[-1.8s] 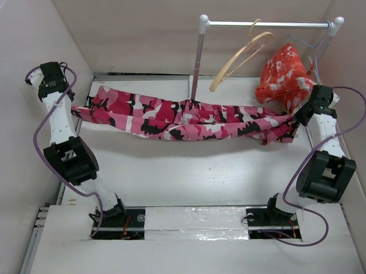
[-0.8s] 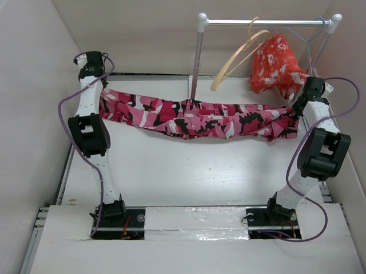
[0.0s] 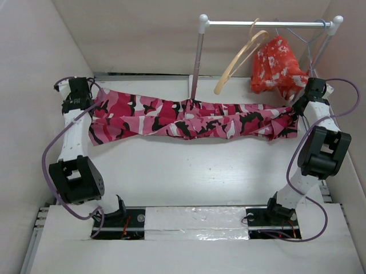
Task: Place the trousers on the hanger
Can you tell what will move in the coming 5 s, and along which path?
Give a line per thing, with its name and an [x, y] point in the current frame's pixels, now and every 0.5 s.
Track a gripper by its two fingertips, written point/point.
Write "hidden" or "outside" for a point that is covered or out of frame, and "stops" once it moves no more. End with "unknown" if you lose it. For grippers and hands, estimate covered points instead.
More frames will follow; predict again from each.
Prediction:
pink camouflage trousers: [189, 119] [189, 119] [189, 119] [189, 119] [189, 119] [190, 118] [191, 118] [193, 129] [194, 138] [196, 141] [200, 139]
wooden hanger: [243, 56] [242, 56] [243, 57] [246, 59] [246, 59] [245, 59] [245, 60] [248, 61] stops
robot's left gripper: [82, 118]/[83, 116] [92, 113]/[99, 109] [91, 128]/[102, 117] [107, 140]/[113, 131] [111, 139]/[113, 135] [98, 116]/[98, 115] [73, 97]/[74, 95] [74, 113]/[75, 111] [71, 118]/[72, 116] [74, 101]/[75, 99] [90, 100]/[91, 99]
robot's right gripper: [299, 111]/[299, 111] [297, 111]/[297, 111] [294, 110]/[294, 110] [289, 109]/[289, 109] [290, 109]/[290, 109] [294, 109]/[294, 109] [311, 116]/[311, 116] [314, 123]/[314, 123] [309, 152]/[309, 152] [302, 149]/[302, 149] [302, 149]/[302, 149]

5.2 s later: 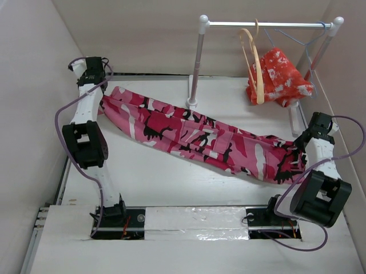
pink camouflage trousers: [202, 139] [205, 135] [207, 135] [207, 135] [207, 135] [207, 135] [207, 135] [206, 135] [201, 138] [184, 147] [173, 152]
robot's left gripper: [94, 93]/[95, 92] [108, 85]/[110, 84] [108, 92]/[118, 88] [93, 115]/[104, 107] [106, 125]/[117, 116] [107, 117]/[110, 115] [107, 120]/[116, 112] [109, 115]/[112, 112] [103, 122]/[104, 121] [79, 151]/[80, 150] [84, 127]/[88, 122]
robot's right gripper: [301, 147]/[301, 147] [304, 140]/[304, 140] [302, 127]/[313, 138] [287, 130]/[287, 130] [256, 136]/[262, 136] [234, 142]/[239, 140] [232, 141]/[238, 139] [230, 142]/[236, 140] [230, 140]/[236, 139] [239, 135]/[253, 133] [254, 138]/[254, 138]

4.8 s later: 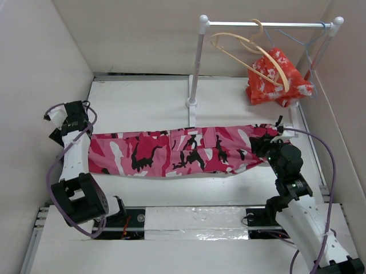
pink camouflage trousers: [173, 152] [173, 152] [173, 152] [173, 152] [170, 152] [164, 149] [177, 146] [198, 150] [194, 150] [169, 160] [162, 163]
robot's left gripper: [69, 147]/[80, 134] [141, 109]/[143, 108] [175, 136]/[177, 136] [175, 133]/[178, 133] [175, 136]/[177, 136] [177, 160]/[178, 160] [191, 163]/[192, 163] [228, 162]/[230, 163] [167, 123]/[173, 122] [123, 125]/[127, 123] [135, 125]/[141, 122]
robot's right gripper: [250, 137]/[254, 137] [258, 136]/[269, 139] [281, 141]/[294, 155] [280, 148]/[283, 152] [252, 125]/[252, 125] [220, 120]/[220, 120] [248, 96]/[248, 96] [252, 85]/[252, 85] [202, 88]/[202, 88] [121, 142]/[128, 136] [160, 135]/[160, 135]

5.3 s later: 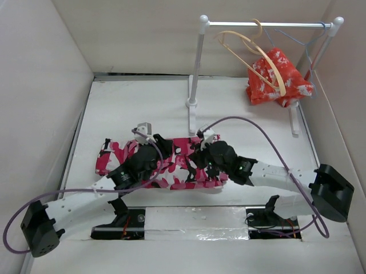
wooden hanger: [253, 58] [253, 58] [254, 57] [254, 57] [252, 59] [249, 59] [249, 69] [249, 81] [248, 97] [237, 132] [235, 134]
robot's left gripper: [166, 141]/[171, 140] [178, 149]/[183, 149] [194, 136]/[197, 136] [193, 140]/[196, 140] [191, 138]/[199, 140] [191, 138]/[199, 140] [190, 137]/[199, 139] [189, 137]/[199, 139] [194, 139]/[205, 142] [225, 113]/[238, 116] [231, 114]/[244, 116]
robot's right gripper: [188, 156]/[188, 156] [203, 174]/[203, 174] [210, 150]/[210, 150] [274, 68]/[300, 67] [261, 66]/[279, 62] [256, 66]/[261, 64] [255, 63]/[258, 62] [259, 69]/[262, 68] [246, 104]/[248, 103] [240, 135]/[242, 134] [237, 137]/[239, 137]

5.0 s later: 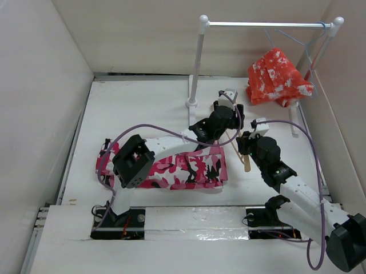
pink camouflage trousers: [162, 163] [162, 163] [162, 163] [162, 163] [162, 163] [163, 163] [172, 162] [184, 159] [190, 159] [196, 158] [196, 158]
wooden hanger: [235, 134] [238, 132] [228, 153] [228, 161] [226, 159] [224, 158] [211, 159] [202, 159] [198, 160] [193, 160] [193, 158]
robot's left gripper: [231, 114]/[244, 116] [235, 111]/[237, 112] [219, 134]/[221, 133] [213, 145]/[215, 145] [211, 145]/[212, 144] [208, 145]/[210, 145] [194, 148]/[196, 147] [184, 149]/[186, 149] [177, 150]/[179, 150] [180, 148]/[182, 148] [184, 144]/[186, 144]
robot's right gripper: [237, 137]/[239, 137] [234, 139]/[242, 138] [233, 144]/[241, 142] [227, 159]/[228, 159] [219, 164]/[227, 162] [219, 160]/[219, 160] [229, 153]/[229, 153] [244, 148]/[244, 148] [254, 146]/[254, 146] [253, 147]/[253, 147] [245, 144]/[258, 144]

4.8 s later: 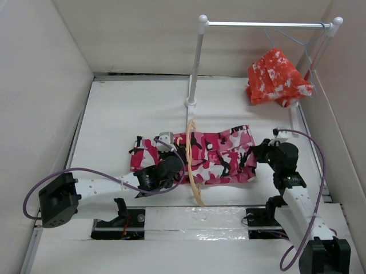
pink camouflage trousers: [196, 158] [196, 157] [196, 156] [198, 154] [200, 146] [202, 137] [210, 118] [228, 94] [223, 86] [225, 82] [230, 73]
wooden hanger: [192, 160] [195, 156] [198, 154] [202, 152] [206, 140] [207, 129] [219, 105] [232, 75] [231, 67] [233, 63] [239, 54]
robot's left gripper: [182, 147]/[184, 146] [189, 137]/[191, 137] [195, 134]/[198, 134] [200, 132]/[202, 132] [206, 125]/[210, 126] [204, 105]/[225, 110] [163, 96]/[182, 95] [172, 113]/[190, 113] [172, 122]/[190, 122] [173, 124]/[190, 124] [173, 126]/[191, 127]
robot's right gripper: [253, 147]/[253, 147] [236, 133]/[244, 129] [197, 163]/[204, 155] [192, 160]/[194, 159] [194, 154]/[195, 154] [198, 141]/[198, 141] [210, 117]/[210, 117] [222, 75]/[222, 76] [225, 62]/[225, 63] [227, 60]/[227, 60] [232, 52]/[232, 52]

